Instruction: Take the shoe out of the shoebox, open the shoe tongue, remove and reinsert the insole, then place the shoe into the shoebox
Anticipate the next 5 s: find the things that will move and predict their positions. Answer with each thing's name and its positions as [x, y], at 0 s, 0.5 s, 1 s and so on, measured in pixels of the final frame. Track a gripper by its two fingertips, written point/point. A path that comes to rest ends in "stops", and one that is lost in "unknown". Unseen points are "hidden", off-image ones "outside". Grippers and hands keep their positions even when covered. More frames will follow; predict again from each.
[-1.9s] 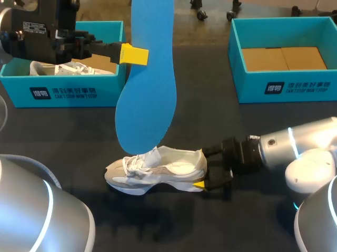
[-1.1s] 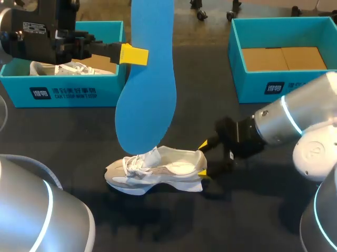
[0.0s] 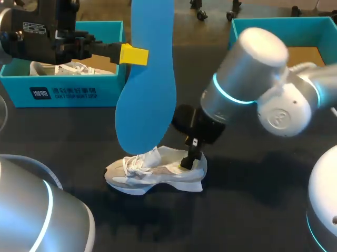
white and beige sneaker: [157, 171] [157, 171] [157, 171] [157, 171] [157, 171] [157, 166] [157, 162] [158, 157] [162, 152] [166, 153] [167, 159]
robot's right gripper: [182, 169]/[187, 147] [183, 173]/[188, 150] [181, 168]/[185, 144] [179, 161]/[181, 139] [180, 164]/[182, 144] [181, 159]/[181, 152] [177, 154]/[178, 153] [185, 155]/[185, 154] [185, 158]/[186, 157] [189, 160]/[190, 160] [185, 172]/[186, 172]

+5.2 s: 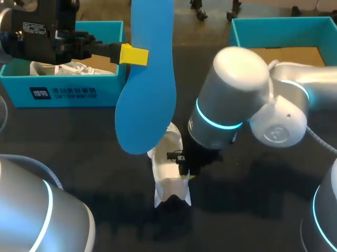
blue and black insole: [149, 72] [149, 72] [149, 72] [149, 72] [149, 72] [149, 72] [149, 72] [149, 72] [149, 72] [147, 64] [145, 54]
white and beige sneaker: [167, 162] [176, 166] stops
robot's right gripper: [183, 177]/[185, 177] [190, 183]/[191, 183] [192, 185]/[194, 185] [188, 184]/[198, 185] [173, 175]/[201, 179] [182, 163]/[210, 168] [184, 149]/[211, 156] [208, 132]/[226, 142] [216, 121]/[226, 131] [216, 115]/[222, 130] [209, 106]/[216, 124]

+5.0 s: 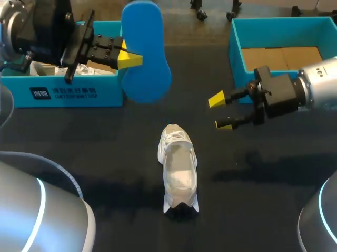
blue and black insole: [145, 54] [146, 59] [156, 79] [165, 77] [169, 84] [167, 96] [168, 105] [172, 108] [173, 108] [175, 107] [178, 107]
robot's left gripper: [142, 58]/[141, 60] [143, 62]/[142, 64] [152, 81]/[152, 83] [156, 78]/[156, 79] [165, 86]/[165, 87] [163, 104]/[162, 104] [162, 111]/[162, 112] [169, 116]/[169, 116] [172, 115]/[172, 115] [175, 112]/[175, 113] [177, 112]/[177, 112]
robot's right gripper: [209, 106]/[216, 124] [209, 105]/[215, 124] [209, 106]/[215, 124] [209, 105]/[216, 124] [209, 105]/[215, 124] [212, 96]/[217, 115] [210, 95]/[215, 115] [193, 92]/[200, 114] [182, 92]/[188, 112] [182, 98]/[186, 110] [183, 99]/[186, 109]

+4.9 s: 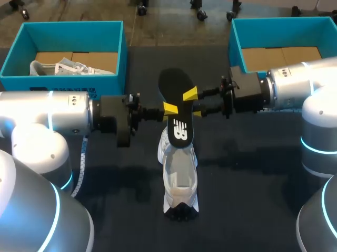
blue and black insole: [177, 107] [179, 107] [180, 107] [180, 108] [179, 107] [180, 109] [181, 113] stops
robot's left gripper: [177, 112]/[177, 113] [178, 111]/[178, 112] [179, 111]/[179, 112] [179, 111]/[179, 112] [179, 111]/[179, 112] [174, 104]/[168, 121] [161, 85]/[143, 104] [159, 58]/[136, 77] [173, 52]/[144, 67] [185, 41]/[155, 56] [186, 39]/[156, 55]
robot's right gripper: [183, 99]/[186, 110] [183, 100]/[186, 109] [182, 101]/[184, 109] [182, 103]/[183, 108] [182, 105]/[182, 106] [182, 108]/[182, 109] [183, 112]/[183, 113] stops

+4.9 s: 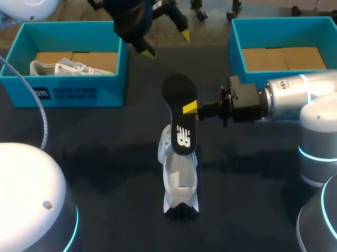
robot's left gripper: [186, 39]/[156, 55] [186, 40]/[155, 55] [198, 36]/[163, 44] [198, 43]/[162, 48] [185, 37]/[150, 48] [165, 42]/[136, 63] [159, 56]/[137, 79] [157, 60]/[140, 86] [156, 71]/[141, 97] [154, 74]/[140, 100] [154, 73]/[140, 99]

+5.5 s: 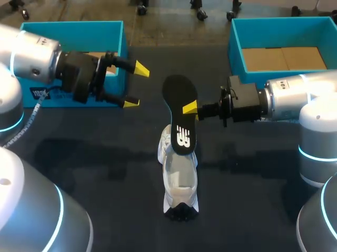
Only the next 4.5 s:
blue and black insole: [181, 113] [181, 113] [181, 113] [181, 113] [181, 113] [181, 113] [181, 114] [179, 117] [168, 131] [164, 135]
robot's left gripper: [148, 76]/[139, 102] [152, 75]/[146, 99] [153, 83]/[149, 107] [170, 88]/[166, 111] [180, 92]/[177, 109] [181, 99]/[180, 107] [182, 102]/[182, 104] [180, 104]/[180, 106] [171, 119]/[171, 121] [165, 119]/[165, 121]
robot's right gripper: [183, 112]/[183, 113] [183, 112]/[183, 113] [183, 112]/[183, 113] [183, 112]/[183, 113] [183, 112]/[183, 113] [183, 112]/[183, 113] [183, 112]/[183, 113] [185, 110]/[188, 117] [207, 112]/[214, 120] [211, 110]/[218, 114]

